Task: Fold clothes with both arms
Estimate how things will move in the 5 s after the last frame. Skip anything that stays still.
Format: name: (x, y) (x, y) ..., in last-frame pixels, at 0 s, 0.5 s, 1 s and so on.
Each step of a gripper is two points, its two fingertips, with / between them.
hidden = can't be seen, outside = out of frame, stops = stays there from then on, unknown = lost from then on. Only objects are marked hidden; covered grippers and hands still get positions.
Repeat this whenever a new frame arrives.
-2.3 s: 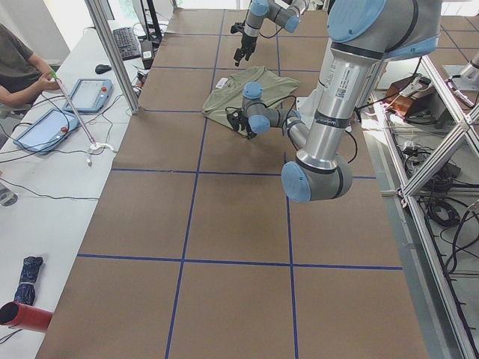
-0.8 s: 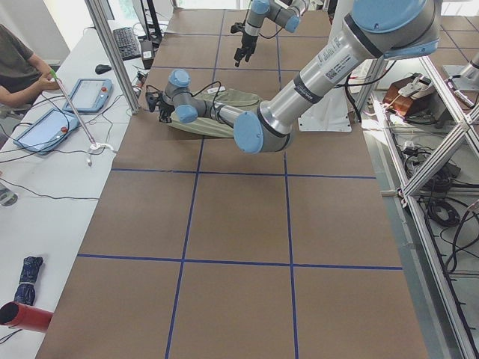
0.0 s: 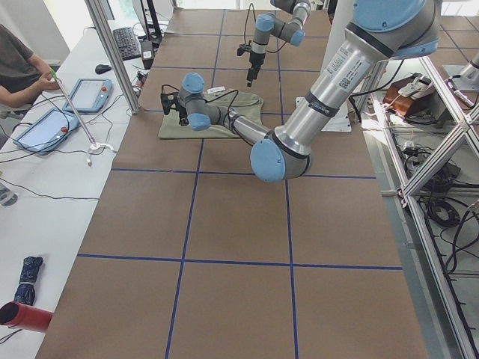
robot's right gripper: (249, 86)/(254, 80) (257, 92)/(258, 85) (260, 97)/(258, 89) (262, 99)/(257, 90) (261, 102)/(256, 95) (261, 103)/(256, 98) (261, 103)/(258, 100) (257, 98)/(257, 98) (264, 91)/(264, 91) (266, 93)/(260, 86) (257, 97)/(250, 86)

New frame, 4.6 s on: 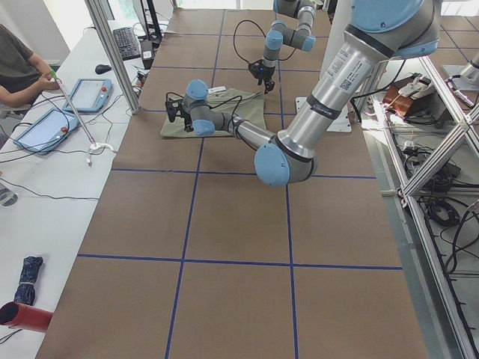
robot's right gripper: (265, 93)/(259, 85) (256, 97)/(249, 86) (252, 98)/(245, 86) (252, 99)/(245, 87) (250, 97)/(243, 86) (245, 84)/(238, 73) (236, 90)/(230, 78) (228, 100)/(224, 88) (225, 97)/(221, 85) (220, 83)/(216, 72) (216, 88)/(216, 77)

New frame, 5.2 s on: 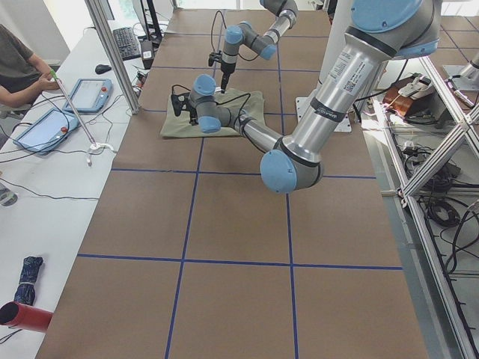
robot's left gripper: (191, 123)/(188, 110) (192, 124)/(189, 111) (192, 125)/(189, 113) (192, 126)/(189, 113) (192, 125)/(189, 113) (192, 124)/(189, 112) (199, 121)/(195, 109) (231, 114)/(225, 102) (258, 127)/(252, 117) (266, 134)/(260, 125) (268, 135)/(262, 125)
robot's right gripper: (223, 93)/(226, 84) (238, 96)/(245, 89) (247, 96)/(255, 91) (249, 98)/(257, 92) (250, 99)/(256, 94) (253, 98)/(254, 98) (254, 96)/(254, 96) stops

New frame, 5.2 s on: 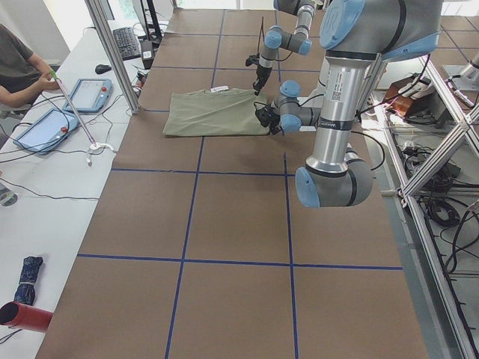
robot's left gripper: (268, 134)/(262, 125) (268, 134)/(262, 127) (265, 130)/(264, 129) (270, 122)/(270, 122) (271, 97)/(270, 96) (233, 95)/(233, 94) (212, 107)/(212, 107) (196, 117)/(196, 117) (183, 129)/(181, 119) (186, 125)/(184, 115) (189, 140)/(191, 129)
robot's right gripper: (257, 95)/(257, 94) (257, 95)/(257, 95) (257, 95)/(257, 95) (265, 92)/(266, 92) (267, 78)/(268, 78) (239, 75)/(240, 75) (216, 83)/(217, 83) (205, 88)/(207, 87) (189, 80)/(195, 76) (191, 75)/(199, 70) (199, 56)/(205, 50)

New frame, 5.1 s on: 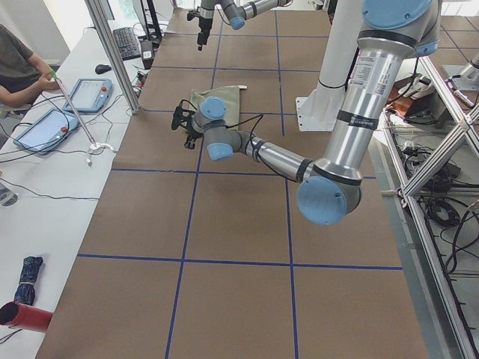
robot's left gripper: (185, 147)/(188, 136) (164, 183)/(173, 170) (173, 214)/(184, 196) (190, 237)/(201, 213) (194, 239)/(204, 215) (196, 236)/(206, 212) (196, 233)/(207, 209) (196, 231)/(206, 207) (201, 236)/(211, 212) stops
robot's right gripper: (201, 50)/(205, 44) (211, 24)/(211, 18) (222, 15)/(221, 9) (225, 12)/(224, 6) (225, 11)/(224, 5) (225, 11)/(224, 5) (226, 13)/(224, 7) (226, 12)/(225, 6) (228, 13)/(226, 6) stops

